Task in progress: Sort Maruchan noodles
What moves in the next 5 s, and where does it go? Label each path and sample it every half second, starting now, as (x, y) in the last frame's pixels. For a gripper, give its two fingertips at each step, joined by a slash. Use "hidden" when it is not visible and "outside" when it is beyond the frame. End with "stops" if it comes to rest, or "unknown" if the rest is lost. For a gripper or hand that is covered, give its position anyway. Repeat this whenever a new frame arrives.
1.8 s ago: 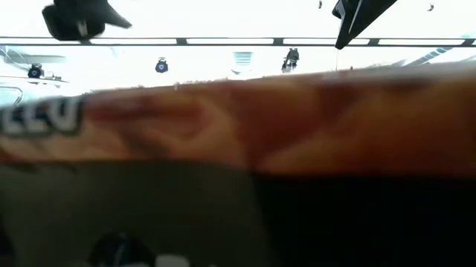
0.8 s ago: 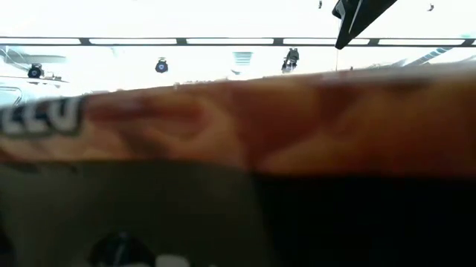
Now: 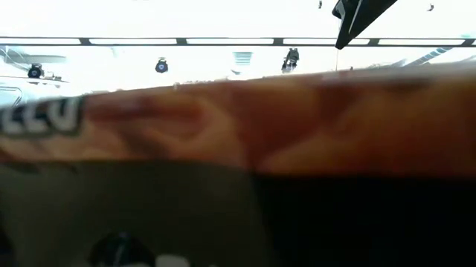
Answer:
yellow Maruchan ramen packet: hidden hidden hidden hidden hidden hidden hidden hidden hidden (33, 104) (50, 99)
robot's left gripper: outside outside outside outside outside outside outside/(8, 156) outside/(18, 154) (35, 196)/(67, 150) (56, 165)/(86, 111) outside/(19, 75)
robot's right gripper: (351, 45)/(338, 55) (350, 45)/(338, 55) (352, 45)/(338, 55) (313, 13)/(302, 27) outside outside (252, 30)/(253, 67) (191, 70)/(198, 107) (167, 116)/(176, 155) (174, 165)/(183, 191) (187, 205)/(195, 221)

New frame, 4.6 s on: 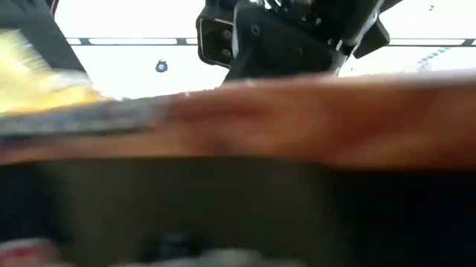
black Fire Noodle packet: (244, 183) (245, 187) (245, 191) (245, 195) (247, 200) (248, 202) (245, 201) (242, 200) (257, 200) (264, 199) (258, 200)
yellow Maruchan ramen packet: (33, 104) (54, 98) (74, 92) (80, 94) (73, 109) (70, 121) (69, 127) (67, 132) (80, 141) (94, 140) (109, 133)
robot's left gripper: (51, 152)/(80, 90) outside outside/(49, 51) outside/(61, 55) outside/(17, 53) (28, 163)/(105, 96) (23, 169)/(90, 117) (35, 157)/(85, 116) (43, 149)/(75, 120) (50, 146)/(74, 124) (74, 132)/(88, 114)
robot's right gripper: (184, 176)/(192, 199) (186, 210)/(194, 224) (181, 212)/(189, 224) (180, 211)/(185, 221) (168, 204)/(178, 212) (157, 194)/(170, 198) (156, 193)/(168, 196) (171, 202)/(180, 203) (192, 178)/(196, 183) (204, 187)/(209, 181) (187, 191)/(194, 184)

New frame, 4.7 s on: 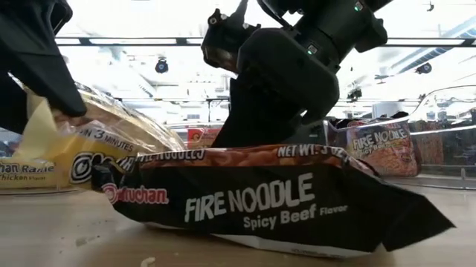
black Fire Noodle packet: (264, 199) (255, 201) (237, 200) (239, 203) (249, 205) (270, 204) (277, 202) stops
yellow Maruchan ramen packet: (100, 139) (114, 128) (132, 115) (134, 110) (121, 113) (133, 100) (146, 51) (123, 31) (91, 50) (77, 73) (75, 88)
robot's left gripper: (64, 138)/(82, 119) (92, 126)/(110, 104) (112, 112)/(139, 70) (125, 118)/(152, 80) (111, 131)/(134, 101) (115, 118)/(130, 98) (127, 42)/(139, 30) (105, 22)/(114, 17) (70, 54)/(73, 50) (61, 75)/(60, 67) (49, 100)/(47, 94)
robot's right gripper: (196, 186)/(202, 180) (181, 187)/(188, 181) (180, 186)/(188, 180) (176, 183)/(184, 178) (176, 184)/(184, 178) (212, 182)/(214, 177) (272, 165)/(264, 161) stops

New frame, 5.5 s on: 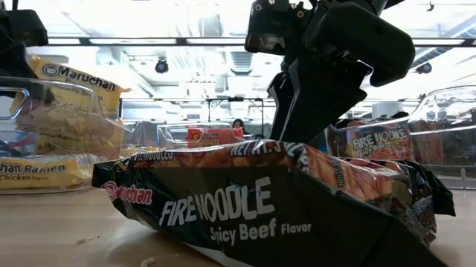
yellow Maruchan ramen packet: (74, 104) (73, 108) (57, 135) (54, 140) (54, 140) (61, 141) (73, 142) (81, 143) (83, 142) (80, 143) (79, 144)
robot's left gripper: (51, 106)/(50, 100) (54, 107)/(53, 101) (58, 110)/(58, 100) (38, 101)/(32, 82) (11, 115)/(2, 97) (17, 133)/(15, 122) (54, 126)/(59, 121) (68, 123)/(77, 123) (70, 118)/(80, 117) (70, 119)/(80, 118) (88, 83)/(97, 76)

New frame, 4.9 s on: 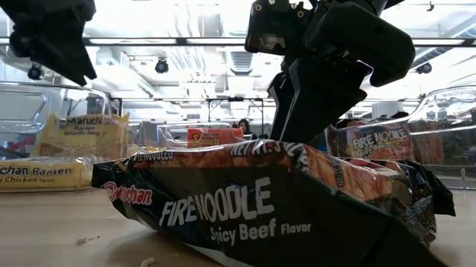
robot's left gripper: (87, 85)/(95, 79) (123, 64)/(134, 51) (122, 73)/(132, 67) (141, 69)/(143, 57) (181, 79)/(187, 62) (188, 66)/(187, 49) (178, 73)/(176, 61) (190, 111)/(189, 101) (187, 131)/(187, 123) (194, 123)/(194, 110) (196, 127)/(198, 110)
robot's right gripper: (274, 167)/(266, 162) (274, 167)/(266, 162) (274, 167)/(266, 162) (274, 167)/(266, 162) (274, 167)/(266, 162) (274, 167)/(266, 162) (251, 151)/(247, 151) (226, 107)/(232, 134) (220, 112)/(227, 129) (232, 107)/(239, 129) (236, 110)/(244, 133)

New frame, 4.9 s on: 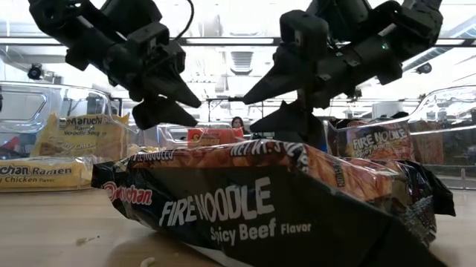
yellow Maruchan ramen packet: (79, 144) (73, 144) (65, 145) stops
yellow Maruchan ramen packet: (89, 142) (83, 142) (76, 142) stops
pink noodle packet: hidden hidden hidden hidden hidden (187, 158) (190, 143) (189, 137) (185, 139) (181, 146) (182, 145)
pink noodle packet: (215, 145) (215, 145) (216, 145) (224, 145) stops
robot's left gripper: (196, 124)/(199, 107) (187, 149)/(191, 136) (176, 156)/(179, 144) (178, 163)/(182, 159) (174, 171)/(178, 165) (173, 166)/(175, 154) (176, 150)/(177, 130) (176, 137)/(178, 113) (174, 134)/(175, 108) (179, 152)/(183, 128) (188, 147)/(191, 124)
robot's right gripper: (240, 111)/(247, 134) (245, 135)/(258, 157) (244, 157)/(259, 180) (223, 139)/(236, 165) (220, 169)/(234, 189) (223, 174)/(236, 192) (228, 181)/(240, 196) stops

